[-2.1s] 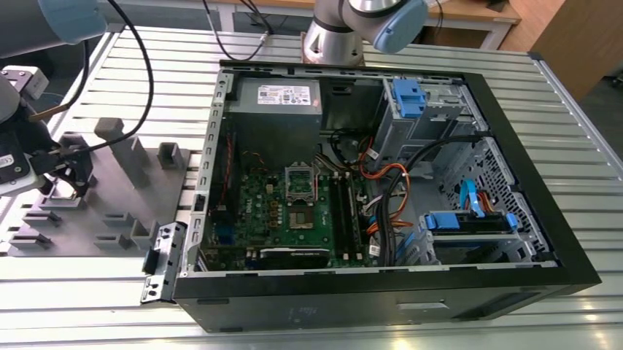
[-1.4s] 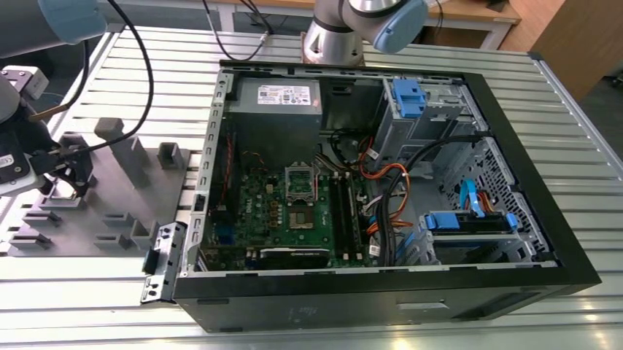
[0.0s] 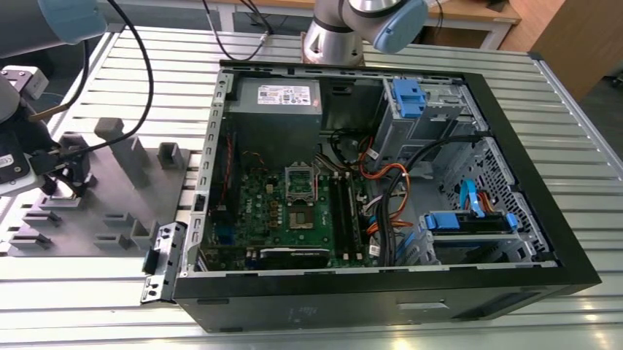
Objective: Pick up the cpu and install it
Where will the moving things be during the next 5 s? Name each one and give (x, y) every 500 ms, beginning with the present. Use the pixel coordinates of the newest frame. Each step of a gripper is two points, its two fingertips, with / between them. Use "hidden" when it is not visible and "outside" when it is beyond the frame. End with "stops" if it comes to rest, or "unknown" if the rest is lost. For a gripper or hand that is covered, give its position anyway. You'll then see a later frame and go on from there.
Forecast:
silver square CPU: (63, 191) (63, 191) (63, 190) (62, 190) (57, 185) (53, 180) (48, 176) (41, 169) (32, 160) (22, 151) (17, 145)
gripper: (87, 199)/(60, 199) (86, 199)/(61, 200) (86, 199)/(61, 200) (85, 199)/(61, 199) (82, 195)/(57, 195) (76, 190)/(51, 190) (72, 186)/(46, 186) (67, 180)/(39, 180) (58, 172)/(30, 172) (49, 162)/(20, 162) (42, 155)/(11, 154)

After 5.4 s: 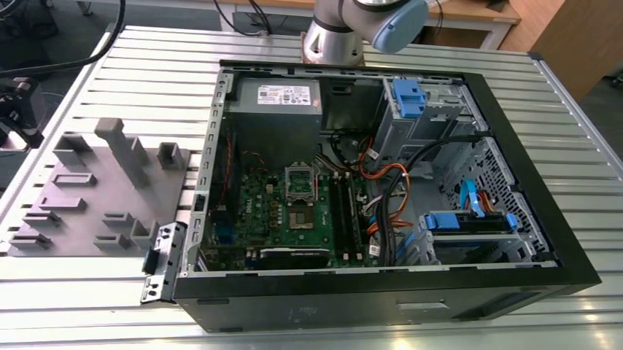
silver square CPU: (14, 142) (10, 138) (5, 133) hidden hidden hidden hidden (7, 111) (13, 111) (28, 112) (48, 113)
gripper: (42, 154)/(11, 154) (39, 152)/(9, 152) (31, 144)/outside (22, 134)/outside (13, 126)/outside (12, 125)/outside (14, 125)/outside (25, 125)/outside (40, 125)/(6, 124) (55, 125)/(22, 125) (72, 125)/(38, 125)

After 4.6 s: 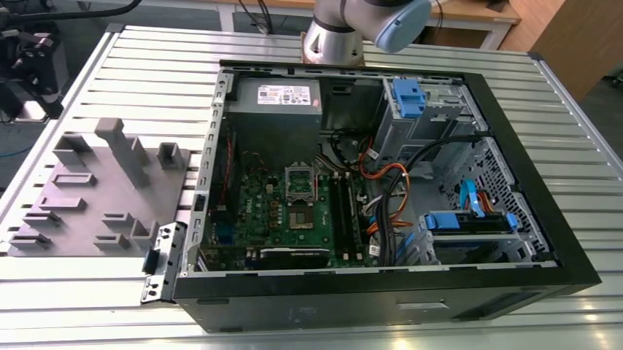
silver square CPU: (31, 112) (52, 113) (72, 114) (93, 115) (112, 117) (131, 118) (152, 119) (168, 120) (186, 121) (202, 122) (219, 123)
gripper: (58, 125)/(25, 125) (75, 126)/(42, 125) (101, 126)/(68, 126) (118, 127)/(85, 126) (135, 127)/(103, 127) (153, 128)/(121, 128) (171, 129)/(139, 128) (188, 129)/(157, 129) (205, 130)/(174, 130) (222, 131)/(191, 130) (238, 132)/(208, 131)

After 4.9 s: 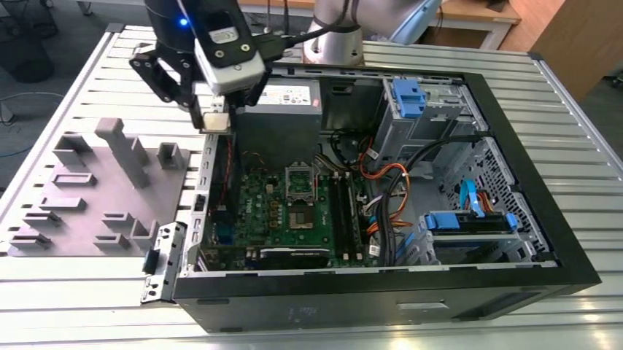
silver square CPU: (216, 122) (231, 124) (246, 125) (261, 126) (275, 127) (282, 127) (290, 128) (294, 129) (294, 132) (293, 135) (293, 137)
gripper: (235, 132)/(204, 131) (251, 132)/(221, 132) (266, 133)/(236, 133) (281, 134)/(250, 133) (294, 134)/(264, 134) (307, 135)/(277, 134) (310, 135)/(280, 134) (311, 135)/(282, 134) (312, 135)/(282, 134) (311, 136)/(282, 136) (311, 141)/(282, 141)

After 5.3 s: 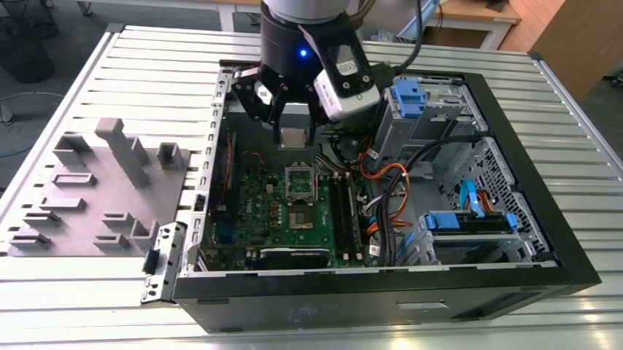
silver square CPU: (293, 139) (293, 145) (292, 151) (292, 157) (292, 162) (292, 166) (291, 171) (291, 176) (291, 180) (293, 185) (296, 189)
gripper: (310, 144)/(282, 144) (310, 151)/(282, 150) (310, 157)/(282, 156) (310, 163)/(282, 162) (309, 168)/(282, 167) (309, 171)/(282, 171) (309, 177)/(282, 177) (308, 181)/(282, 181) (308, 185)/(283, 184) (309, 189)/(284, 189) (312, 194)/(287, 194)

